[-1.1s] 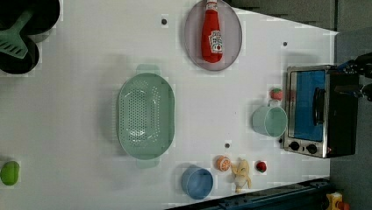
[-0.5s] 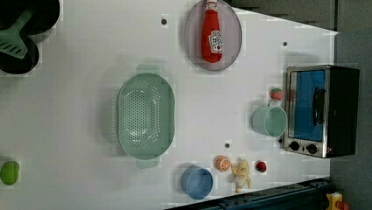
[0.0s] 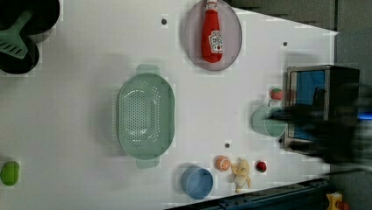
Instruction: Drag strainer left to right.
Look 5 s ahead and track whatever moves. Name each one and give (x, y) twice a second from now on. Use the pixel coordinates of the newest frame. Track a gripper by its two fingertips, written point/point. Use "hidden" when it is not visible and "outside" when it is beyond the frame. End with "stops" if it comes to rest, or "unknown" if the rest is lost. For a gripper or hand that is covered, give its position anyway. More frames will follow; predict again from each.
green oval strainer: (146, 116) (148, 118) (149, 119) (152, 121) (159, 121) (167, 119) (184, 115) (206, 113) (227, 112) (238, 111) (243, 111)
black robot gripper: (266, 118)/(288, 146) (226, 119)/(243, 147) (187, 120)/(197, 148) (153, 119)/(159, 147) (159, 110)/(163, 137) (169, 108)/(172, 134) (188, 107)/(189, 133) (208, 105)/(209, 130) (227, 103)/(228, 127) (238, 103)/(241, 126) (245, 104)/(251, 127)

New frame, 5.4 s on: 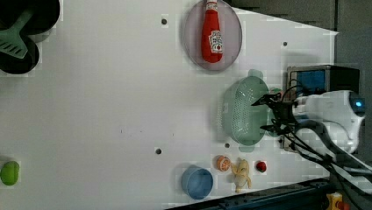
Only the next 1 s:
black robot gripper: (251, 105)/(260, 128) (304, 110)/(318, 133) (353, 115)/(370, 137)

